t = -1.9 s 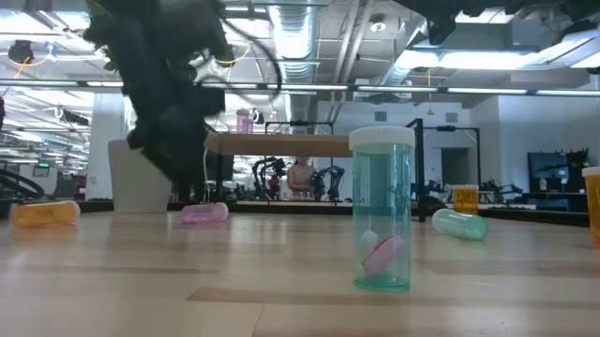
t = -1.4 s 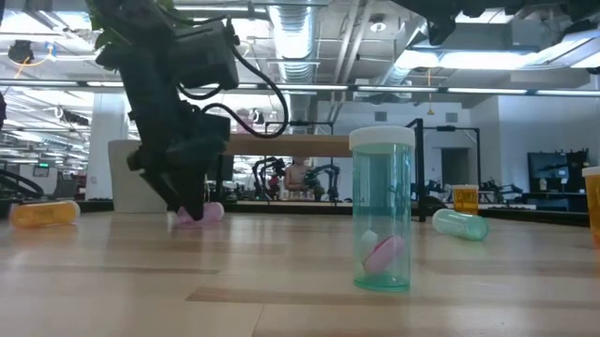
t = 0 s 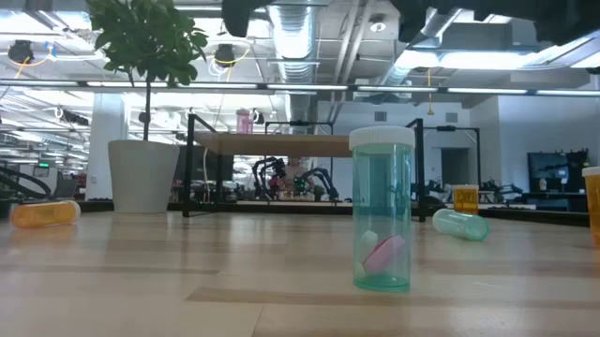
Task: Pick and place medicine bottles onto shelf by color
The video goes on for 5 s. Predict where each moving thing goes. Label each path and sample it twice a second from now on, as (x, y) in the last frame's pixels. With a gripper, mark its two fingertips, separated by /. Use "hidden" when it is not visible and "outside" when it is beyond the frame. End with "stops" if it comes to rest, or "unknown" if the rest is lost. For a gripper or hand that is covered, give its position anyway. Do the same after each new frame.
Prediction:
pink pill bottle: hidden hidden hidden hidden hidden hidden (279, 6) (279, 13) (280, 17) stops
robot's left gripper: outside outside outside outside outside outside (272, 34)/(271, 7) (259, 21)/outside (287, 13)/outside (285, 33)/outside (286, 22)/outside
robot's right gripper: outside outside outside outside/(269, 10) outside outside outside/(268, 6) (271, 10)/(270, 28) stops

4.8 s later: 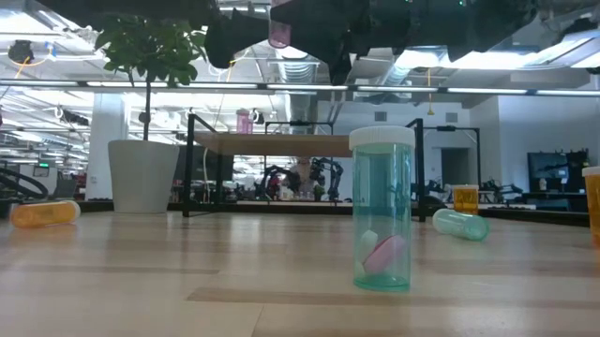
pink pill bottle: (280, 18) (280, 18) (280, 20) (279, 24) (235, 163) (217, 207) stops
robot's left gripper: (286, 26)/outside (286, 17)/outside (286, 9)/outside (283, 8)/outside (233, 51)/(239, 47) (235, 79)/(241, 75) (209, 105)/(217, 104) (195, 118)/(200, 112) (179, 112)/(183, 105) stops
robot's right gripper: (271, 14)/(271, 32) (271, 14)/(271, 32) (271, 14)/(271, 32) (273, 16)/(272, 47) (290, 24)/(289, 57) (292, 32)/(291, 64) (268, 63)/(275, 88) (209, 134)/(231, 146) (203, 185)/(230, 189) (205, 195)/(231, 199) (207, 195)/(233, 200)

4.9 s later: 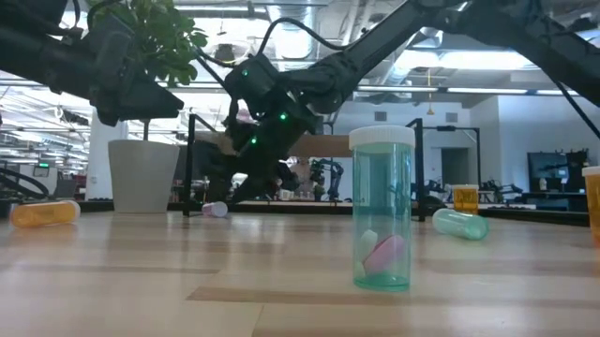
robot's left gripper: (178, 114)/(182, 107) (178, 114)/(182, 107) (168, 137)/(176, 133) (171, 159)/(182, 157) (177, 173)/(189, 172) (183, 179)/(194, 179) (183, 180)/(195, 180) (183, 181)/(194, 182) stops
robot's right gripper: (207, 195)/(232, 200) (207, 194)/(233, 199) (208, 195)/(233, 200) (206, 195)/(232, 200) (206, 194)/(232, 199) (202, 209)/(228, 214) (205, 212)/(227, 216) (211, 217)/(221, 218) (208, 221)/(219, 221) (194, 212)/(223, 216) (200, 205)/(228, 210)

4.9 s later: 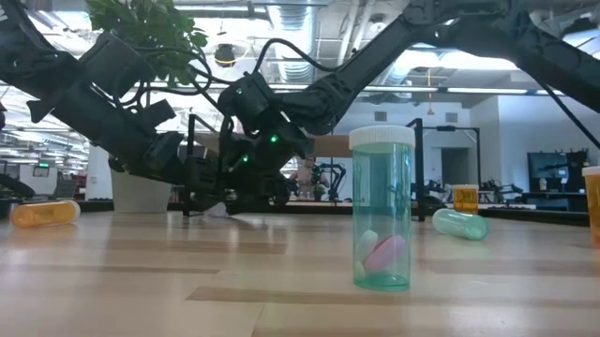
pink pill bottle: (217, 210) (214, 209) (211, 209) (208, 209) (207, 209) (207, 209) (207, 209) (206, 209) (203, 209) (200, 210) (209, 213)
robot's right gripper: (198, 206)/(228, 211) (198, 202)/(226, 208) (204, 203)/(221, 207) (209, 207)/(217, 208) (196, 199)/(221, 205) (191, 200)/(220, 208) (189, 214)/(217, 219) (199, 220)/(210, 221) (192, 226)/(205, 227) (189, 235)/(204, 235) (198, 242)/(214, 239)

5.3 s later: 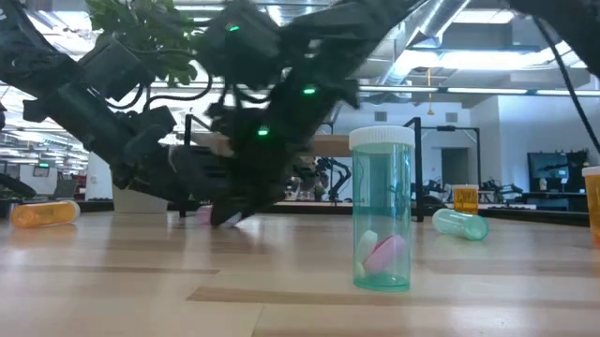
pink pill bottle: (219, 215) (269, 171) (260, 112) (257, 96) (256, 94) (258, 100) (258, 98) (259, 95) (246, 67) (223, 24) hidden
robot's left gripper: (181, 201)/(187, 198) (223, 137)/(223, 124) (239, 91)/(233, 65) (239, 87)/(234, 61) (253, 113)/(248, 89) (248, 101)/(241, 76) (242, 101)/(237, 84) (240, 95)/(238, 89) (246, 88)/(244, 82) (219, 39)/(215, 30) outside
robot's right gripper: (223, 230)/(239, 228) (264, 168)/(274, 176) (261, 104)/(267, 116) (257, 92)/(263, 106) (256, 90)/(262, 104) (261, 101)/(266, 115) (259, 97)/(265, 111) (258, 94)/(265, 110) (279, 75)/(287, 97) (344, 24)/(347, 48) outside/(321, 23)

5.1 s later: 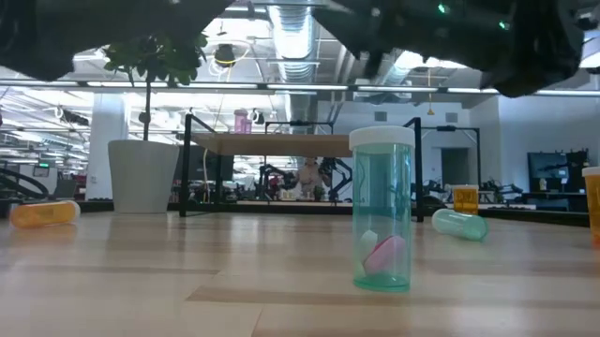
pink pill bottle: hidden hidden hidden hidden hidden (267, 11) (271, 29) stops
robot's left gripper: outside outside outside outside (283, 10)/outside (253, 72)/(252, 55) (240, 24)/outside (270, 27)/outside (273, 25)/outside (272, 21)/(270, 0) (272, 15)/(270, 3)
robot's right gripper: outside/(307, 12) outside outside outside outside (271, 8)/(273, 20) (271, 33)/(273, 45) stops

